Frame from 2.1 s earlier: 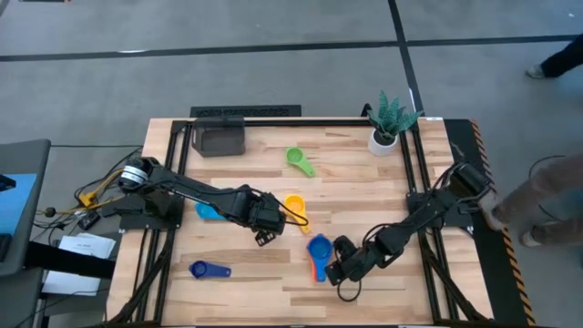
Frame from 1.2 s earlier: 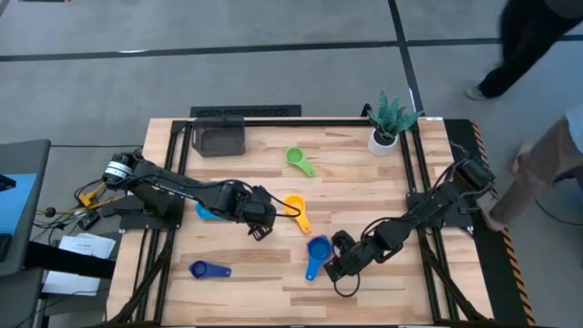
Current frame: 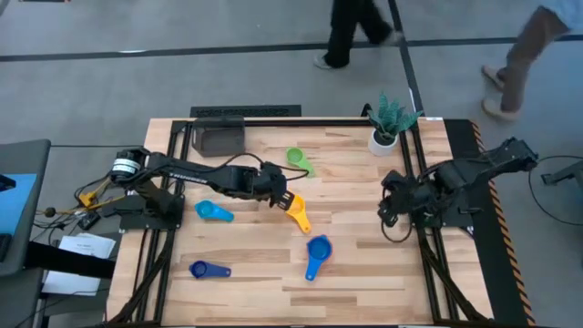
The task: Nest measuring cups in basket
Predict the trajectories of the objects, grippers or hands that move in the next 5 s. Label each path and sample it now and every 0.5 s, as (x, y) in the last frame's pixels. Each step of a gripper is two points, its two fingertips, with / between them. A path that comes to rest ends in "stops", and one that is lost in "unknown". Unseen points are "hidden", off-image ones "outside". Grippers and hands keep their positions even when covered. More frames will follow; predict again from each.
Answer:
yellow measuring cup: (296, 210) (296, 210) (296, 210) (293, 214) (291, 217) (297, 220) (311, 216) (315, 223) (316, 233) (317, 243) (316, 248)
robot's left gripper: (280, 188)/(284, 190) (285, 190)/(288, 192) (285, 193)/(289, 195) (286, 200)/(289, 202) (289, 204)/(290, 205) (294, 209)/(294, 209) (314, 201)/(314, 201) (315, 210)/(315, 210) (319, 224)/(319, 224) (316, 227)/(316, 227) (314, 235)/(314, 235)

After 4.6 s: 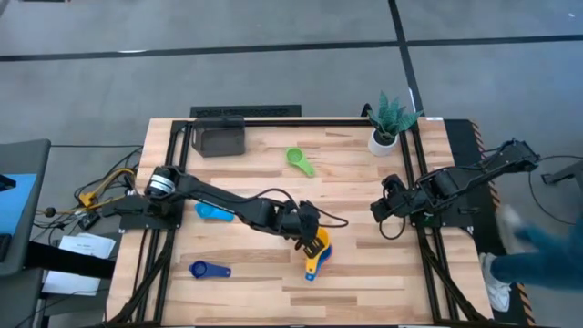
robot's left gripper: (316, 230)/(316, 230) (314, 235)/(314, 235) (314, 236)/(314, 236) (314, 237)/(314, 237) (313, 238)/(315, 239) (308, 238)/(311, 242) (303, 234)/(306, 237) (288, 210)/(291, 214) (267, 209)/(270, 212) (257, 193)/(261, 196) (271, 175)/(275, 176)

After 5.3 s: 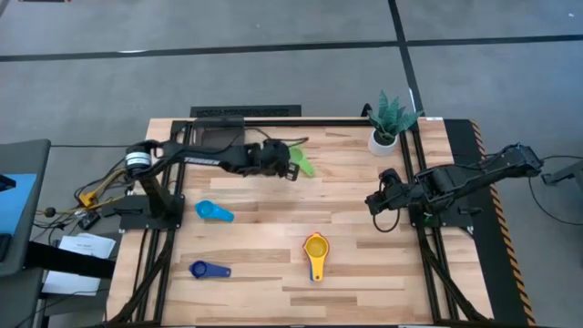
green measuring cup: (299, 160) (299, 160) (299, 160) (300, 160) (299, 158) (297, 158) (299, 170) (298, 171) (297, 175) (300, 180) (307, 193)
robot's left gripper: (284, 163)/(288, 164) (282, 144)/(286, 144) (286, 143)/(290, 144) (288, 146)/(295, 148) (286, 155)/(294, 157) (285, 159)/(289, 160) (291, 169)/(291, 169) (286, 166)/(289, 170) (284, 162)/(289, 168) (288, 168)/(289, 169) (291, 178)/(291, 178)
robot's right gripper: (365, 202)/(368, 201) (364, 200)/(367, 199) (361, 195)/(365, 195) (368, 191)/(373, 190) stops

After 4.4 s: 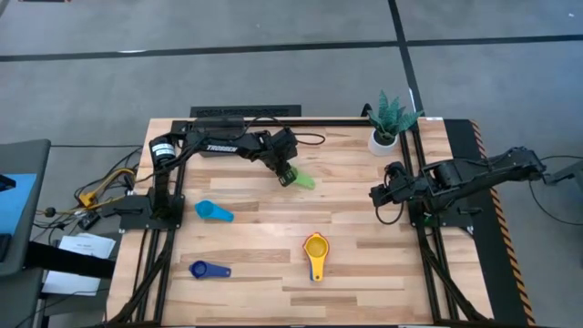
green measuring cup: (299, 178) (305, 191) (312, 204) (319, 222) (325, 250) (320, 251) (316, 253) stops
robot's left gripper: (288, 167)/(289, 169) (290, 176)/(290, 176) (305, 180)/(305, 180) (322, 205)/(322, 205) (334, 231)/(334, 232) (329, 237)/(329, 237) (323, 240)/(323, 240) (323, 237)/(320, 243) (313, 213)/(312, 221) (284, 207)/(286, 215) (242, 199)/(248, 202)

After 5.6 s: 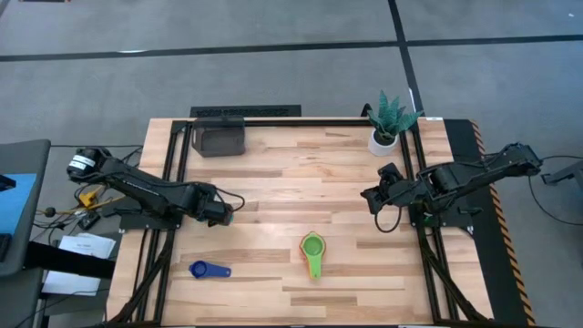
turquoise measuring cup: hidden (212, 211) (212, 211) (214, 212) (217, 214) (220, 216) (259, 213) (289, 221) (313, 237) (312, 246) (313, 252)
robot's left gripper: (209, 213)/(215, 215) (205, 214)/(212, 216) (199, 205)/(206, 205) (195, 212)/(202, 213) (192, 212)/(199, 212) (200, 205)/(201, 205) (239, 200)/(239, 200) (287, 200)/(287, 200) (307, 222)/(307, 222) (305, 233)/(305, 233) (306, 238)/(306, 238)

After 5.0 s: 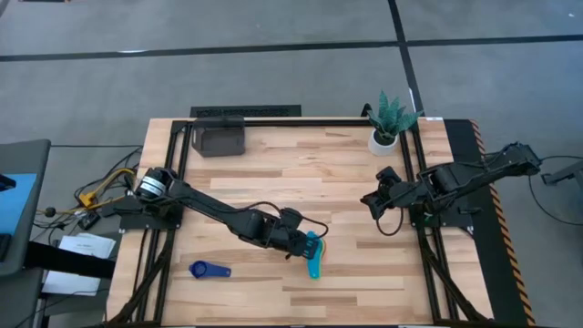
robot's left gripper: (306, 238)/(306, 238) (306, 237)/(306, 237) (306, 238)/(306, 238) (306, 239)/(306, 239) (303, 237)/(308, 239) (263, 249)/(271, 250) (199, 274)/(208, 275) (186, 277)/(195, 279) (186, 267)/(194, 270) (186, 270)/(194, 273) (192, 266)/(197, 268)

